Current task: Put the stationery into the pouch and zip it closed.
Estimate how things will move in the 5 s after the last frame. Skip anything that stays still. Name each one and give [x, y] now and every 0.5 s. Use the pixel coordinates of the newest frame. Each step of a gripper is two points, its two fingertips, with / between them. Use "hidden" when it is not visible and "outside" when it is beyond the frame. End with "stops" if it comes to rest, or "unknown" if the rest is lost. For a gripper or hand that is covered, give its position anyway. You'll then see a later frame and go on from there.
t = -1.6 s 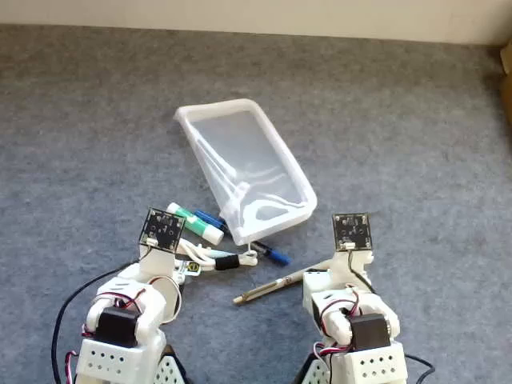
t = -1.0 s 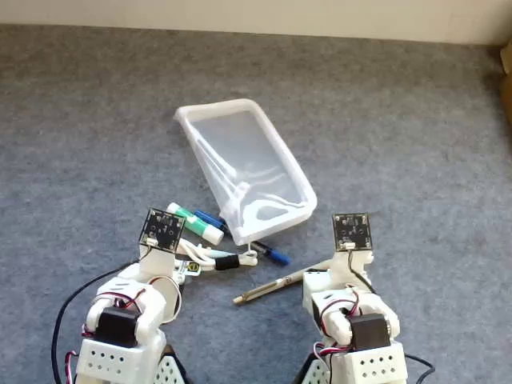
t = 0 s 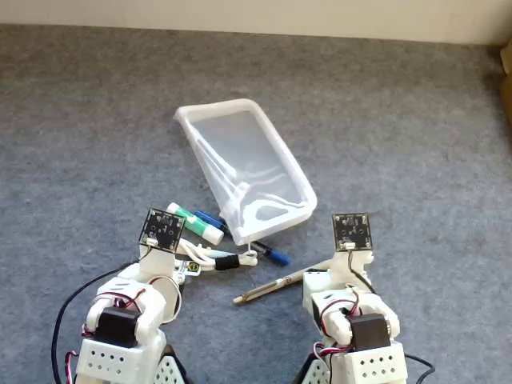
right gripper: [331, 273]/[338, 272] [331, 273]/[338, 272] [328, 271]/[336, 270] [314, 263]/[322, 262] [299, 254]/[308, 254] [265, 253]/[279, 252] [245, 252]/[265, 250] [246, 253]/[277, 247] [241, 253]/[275, 250] [232, 253]/[266, 255] [226, 255]/[261, 261]

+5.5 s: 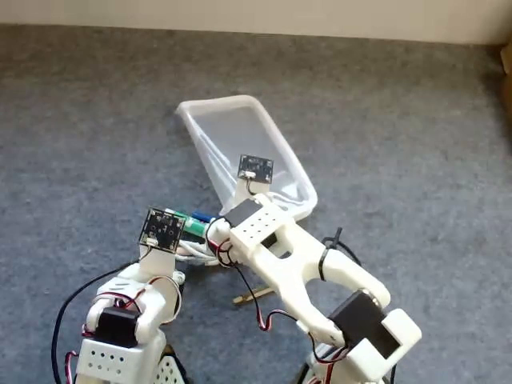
coiled white cable: [204, 253] [205, 261] [226, 290] [226, 290] [226, 290] [230, 290] [233, 291] [237, 294] [239, 292] [244, 287] [246, 285]
pastel pink and blue pen: [194, 250] [195, 252] [202, 257] stops
right gripper: [229, 250]/[253, 256] [238, 243]/[250, 245] [253, 237]/[268, 236] [239, 241]/[262, 241] [239, 252]/[267, 251] [242, 258]/[268, 256] [246, 260]/[264, 259] [248, 263]/[259, 262] [247, 258]/[257, 256] [244, 246]/[253, 241] [242, 239]/[250, 233]

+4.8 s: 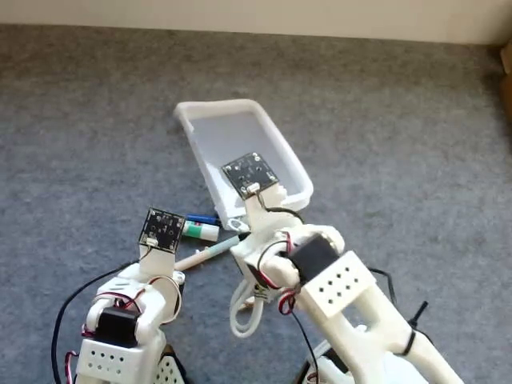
translucent zipper pouch: [243, 162] [244, 164] [244, 166] [244, 166] [244, 166] [238, 155] [234, 155] [229, 160] [231, 166] [235, 184] [224, 197]
coiled white cable: [246, 285] [246, 285] [246, 285] [246, 285] [246, 285] [247, 285] [251, 284] [272, 282] [283, 292] [282, 312] [285, 321]
left gripper: [166, 261]/[173, 262] [160, 251]/[167, 253] [154, 242]/[162, 243] [157, 226]/[190, 238] [167, 216]/[225, 240] [173, 194]/[219, 207] [176, 193]/[200, 200] [165, 192]/[181, 197] [158, 191]/[182, 203] [157, 197]/[194, 220] [162, 213]/[176, 223]
right gripper: [242, 239]/[250, 233] [242, 239]/[250, 232] [242, 238]/[250, 232] [242, 238]/[250, 232] [242, 238]/[250, 232] [240, 238]/[249, 232] [242, 236]/[251, 229] [262, 234]/[272, 228] [266, 242]/[275, 236] [254, 259]/[263, 253] [252, 267]/[262, 260]

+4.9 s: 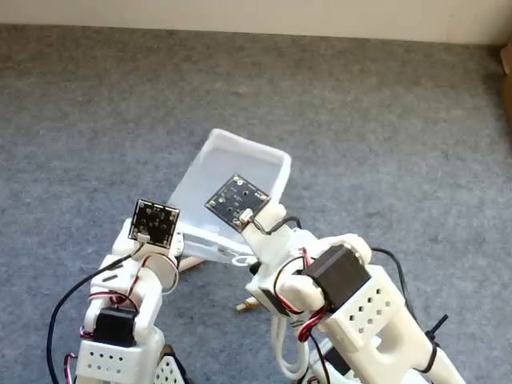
translucent zipper pouch: [226, 198] [216, 194] [197, 197] [178, 200] [173, 203] [167, 206] [164, 204] stops
coiled white cable: [284, 323] [288, 313] [263, 308] [238, 304] [226, 299] [214, 292] [210, 274] stops
left gripper: [162, 212]/[178, 222] [158, 217]/[170, 223] [142, 220]/[152, 225] [126, 223]/[134, 226] [116, 212]/[125, 215] [107, 199]/[115, 203] [103, 188]/[112, 190] [101, 185]/[109, 188] stops
right gripper: [250, 270]/[259, 262] [261, 258]/[271, 251] [286, 250]/[304, 242] [310, 242]/[338, 233] [313, 247]/[341, 238] [314, 250]/[342, 242] [310, 255]/[339, 254] [309, 254]/[336, 264] [310, 253]/[334, 271] [310, 257]/[332, 276] [311, 257]/[327, 272]

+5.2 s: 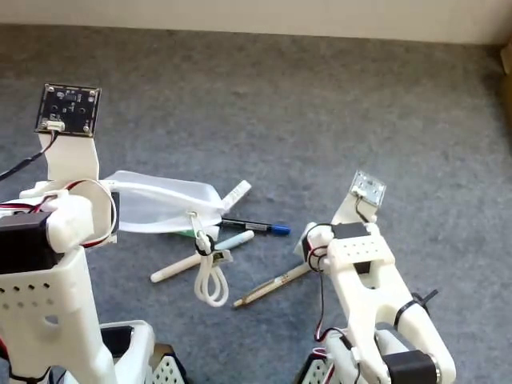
translucent zipper pouch: [162, 203] [162, 203] [162, 203] [162, 198] [161, 191] [160, 187] [160, 185] [160, 185] [160, 186] stops
coiled white cable: [211, 271] [210, 271] [210, 271] [209, 264] [207, 254] [207, 248] [207, 244] [208, 245] [208, 246] [210, 253] [210, 255]
beige mechanical pencil: [286, 278] [294, 292] [302, 295] [291, 280] [276, 260] [247, 227] [209, 185] [172, 144] [166, 124] [159, 138] [149, 146]
left gripper: [99, 185]/[108, 187] [99, 185]/[108, 187] [99, 185]/[108, 187] [100, 179]/[109, 181] [102, 172]/[111, 174] [102, 167]/[111, 170] stops
right gripper: [312, 257]/[324, 268] [311, 258]/[322, 266] [312, 252]/[323, 257] [296, 235]/[307, 238] [276, 215]/[288, 216] [245, 182]/[259, 181] [206, 141]/[224, 138] [168, 100]/[189, 94] [156, 84]/[176, 75] [144, 96]/[163, 87] [122, 104]/[139, 92]

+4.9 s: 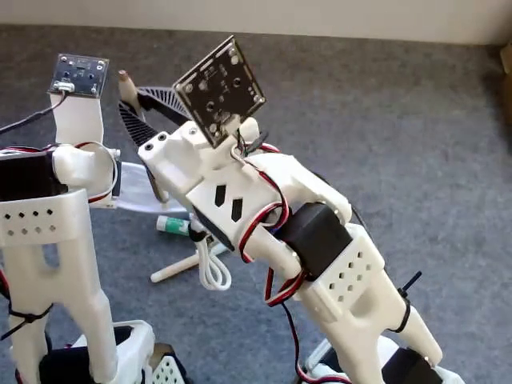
translucent zipper pouch: [162, 190] [161, 189] [161, 188] [161, 187] [161, 188] [161, 188] [161, 187] [159, 185] [152, 183] [128, 180] [127, 180]
coiled white cable: [210, 256] [210, 251] [211, 247] [211, 243] [212, 245] [212, 246] [212, 245] [210, 243] [206, 240] [187, 230] [184, 230]
beige mechanical pencil: [147, 146] [154, 149] [161, 152] [166, 157] [165, 171] [164, 185] [166, 194] [171, 196] hidden hidden hidden
left gripper: [102, 166]/[110, 169] [101, 166]/[110, 169] [101, 166]/[110, 168] [101, 166]/[110, 168] [100, 166]/[109, 168] [100, 166]/[109, 168] [100, 166]/[109, 168] [99, 165]/[108, 168] [90, 165]/[98, 167] [62, 165]/[70, 165] [61, 165]/[70, 165]
right gripper: [121, 103]/[138, 91] [126, 109]/[143, 96] [132, 114]/[149, 101] [136, 122]/[153, 109] [135, 138]/[151, 125] [133, 154]/[149, 142] [135, 171]/[150, 155] [152, 176]/[171, 156] [214, 147]/[235, 134] [239, 167]/[267, 162] [242, 189]/[271, 188]

